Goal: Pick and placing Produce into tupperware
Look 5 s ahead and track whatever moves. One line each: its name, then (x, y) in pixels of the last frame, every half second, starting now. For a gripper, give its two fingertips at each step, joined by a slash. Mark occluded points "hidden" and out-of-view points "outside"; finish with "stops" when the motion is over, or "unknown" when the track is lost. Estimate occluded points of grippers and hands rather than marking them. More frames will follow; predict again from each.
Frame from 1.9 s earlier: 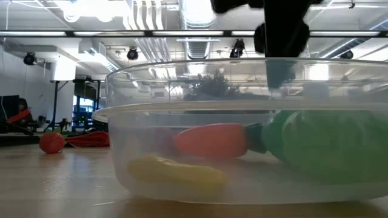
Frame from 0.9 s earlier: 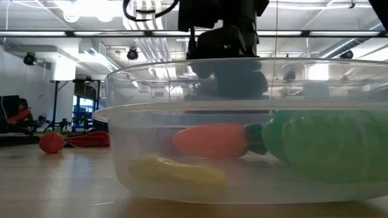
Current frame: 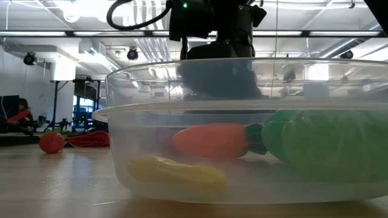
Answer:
pink toy peach: hidden hidden hidden hidden (242, 67) (236, 94) (224, 127) (214, 154) stops
robot's left gripper: outside outside outside outside outside outside outside outside (55, 17)/outside (6, 95)/(13, 84) (32, 116)/(59, 104)
robot's right gripper: (224, 135)/(236, 141) (233, 152)/(242, 154) (233, 151)/(239, 153) (217, 99)/(221, 102) (277, 57)/(276, 67) (267, 89)/(268, 102) (244, 70)/(248, 87) (215, 91)/(222, 102) (214, 100)/(220, 111) (220, 96)/(224, 107) (211, 86)/(220, 96)

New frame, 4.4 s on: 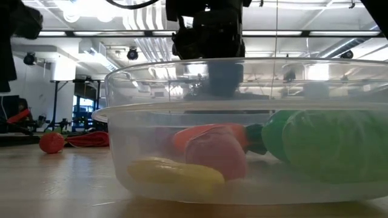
light green toy cabbage: (338, 146) (338, 146) (338, 146) (338, 146) (338, 146) (338, 146) (338, 146) (337, 145) (330, 146) stops
yellow toy squash: (176, 175) (176, 175) (176, 175) (176, 175) (176, 175) (176, 175) (175, 175) (174, 175) (168, 174) stops
pink toy peach: (216, 154) (216, 154) (216, 154) (216, 154) (216, 154) (216, 154) (215, 154) (214, 154) (210, 154) stops
red toy strawberry: (52, 142) (52, 142) (52, 142) (53, 143) (64, 133) (133, 50) (149, 74) (165, 99) (162, 144) (158, 145) (158, 145)
robot's left gripper: (5, 89)/(11, 78) (24, 111)/(50, 99) (43, 134)/(71, 124) (45, 149)/(67, 142) (59, 137)/(74, 131) (131, 61)/(137, 48) (176, 63)/(182, 46) (174, 112)/(184, 96) (171, 117)/(192, 89) (159, 28)/(160, 1) (172, 88)/(159, 87)
robot's right gripper: (219, 97)/(224, 108) (213, 85)/(220, 95) (210, 84)/(220, 94) (210, 84)/(219, 93) (220, 81)/(226, 88) (266, 81)/(274, 85) (298, 68)/(309, 77) (309, 68)/(320, 78) (297, 64)/(307, 73) (292, 68)/(302, 76) (288, 71)/(297, 78)

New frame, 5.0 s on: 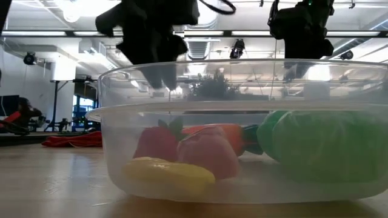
robot's left gripper: (172, 88)/(159, 87) (192, 111)/(185, 107) (199, 133)/(198, 131) (201, 135)/(201, 134) (202, 140)/(202, 140) (201, 142)/(201, 142) (200, 146)/(201, 147) (198, 150)/(198, 151) (200, 148)/(200, 148) (193, 125)/(193, 125) (186, 76)/(186, 71)

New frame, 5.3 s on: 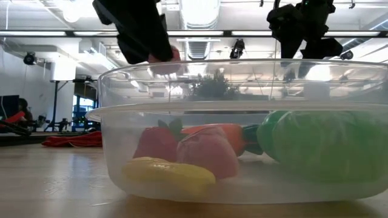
light green toy cabbage: (330, 146) (330, 146) (330, 146) (330, 146) (330, 146) (333, 146) (336, 146) stops
yellow toy squash: (169, 174) (170, 175) (170, 175) (170, 175) (170, 175) (173, 176) (175, 176) stops
robot's left gripper: (172, 70)/(171, 63) (170, 85)/(165, 66) (153, 89)/(134, 89) (168, 113)/(150, 121) (170, 124)/(149, 132) (175, 134)/(154, 142) (184, 138)/(163, 148) (182, 149)/(161, 160) (182, 151)/(162, 162) (183, 150)/(168, 158) (168, 119)/(153, 124)

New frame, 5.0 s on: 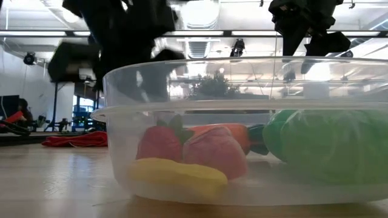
red toy strawberry: (156, 116) (189, 53) (211, 32) (219, 74) (226, 115) (231, 140) stops
robot's left gripper: (168, 119)/(153, 124) (205, 16)/(199, 7) (230, 37)/(219, 24) (243, 96)/(235, 87) (233, 103)/(221, 96) (190, 75)/(171, 71) (178, 118)/(159, 122) (178, 136)/(160, 141) (183, 139)/(168, 142) (176, 150)/(165, 153) (182, 149)/(172, 152)

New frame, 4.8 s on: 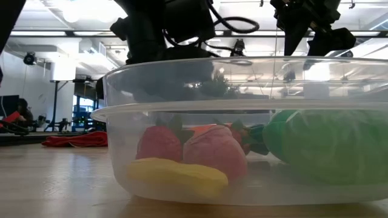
dark green toy pepper: (292, 136) (292, 136) (292, 136) (292, 136) (292, 136) (292, 136) (292, 136) (284, 136) stops
light green toy cabbage: (338, 147) (338, 147) (338, 147) (338, 147) (338, 147) (338, 147) (338, 147) (329, 147) stops
yellow toy squash: (178, 176) (178, 176) (178, 176) (178, 176) (178, 176) (178, 176) (178, 176) (165, 176) stops
red toy strawberry: (161, 145) (161, 145) (161, 145) (161, 145) (161, 145) (160, 145) (159, 146) (149, 145) stops
red toy strawberry: (231, 140) (231, 140) (231, 140) (231, 140) (231, 140) (231, 140) (231, 140) (224, 141) (221, 141) stops
dark toy avocado: hidden hidden hidden (186, 58) (192, 22) (190, 55) (186, 107) (178, 135) (183, 153) stops
clear plastic tupperware: (254, 130) (254, 130) (254, 130) (254, 130) (254, 130) (254, 130) (254, 130) (244, 130) stops
robot's left gripper: (178, 152)/(168, 155) (177, 152)/(170, 154) (175, 145)/(170, 146) (191, 70)/(187, 68) (194, 28)/(189, 21) (192, 54)/(183, 46) (193, 118)/(183, 114) (207, 120)/(191, 114) (193, 48)/(175, 29) (144, 106)/(129, 109) (152, 108)/(141, 109)

